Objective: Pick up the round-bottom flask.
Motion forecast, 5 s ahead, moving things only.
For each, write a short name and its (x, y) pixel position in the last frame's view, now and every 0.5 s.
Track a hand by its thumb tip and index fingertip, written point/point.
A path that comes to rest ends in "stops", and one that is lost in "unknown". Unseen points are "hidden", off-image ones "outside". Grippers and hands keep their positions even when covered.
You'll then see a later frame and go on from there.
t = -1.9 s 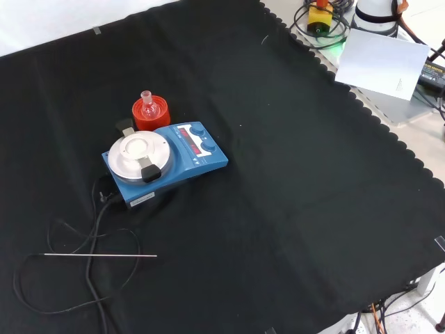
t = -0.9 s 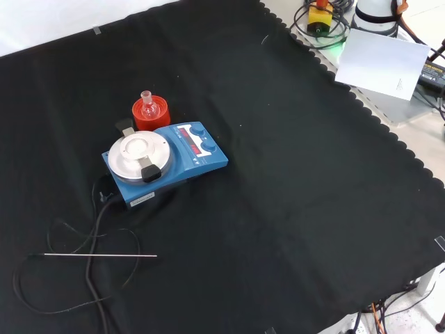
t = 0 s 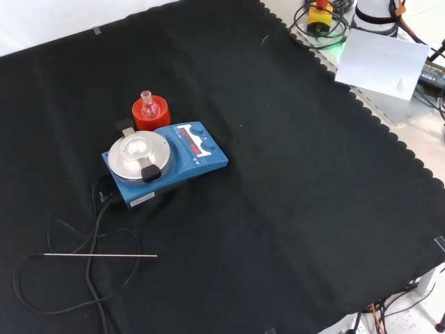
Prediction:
white five-fingered robot hand: outside outside (175, 6)/(138, 2) (169, 19)/(132, 14) (166, 43)/(131, 38) (163, 66)/(128, 60) (164, 80)/(129, 73) (164, 87)/(130, 80) (164, 92)/(131, 86) (163, 98)/(132, 92) (163, 101)/(134, 97)

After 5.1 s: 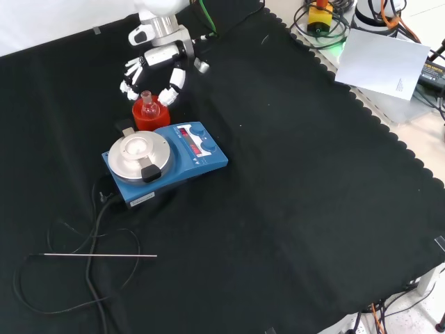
white five-fingered robot hand: (163, 102)/(134, 97) (159, 101)/(133, 97) (157, 101)/(139, 99) (157, 101)/(141, 100) (155, 100)/(146, 98) (154, 100)/(141, 97) (155, 107)/(131, 102) (155, 113)/(128, 107) (155, 117)/(128, 112) (154, 118)/(129, 114) (156, 117)/(138, 115)

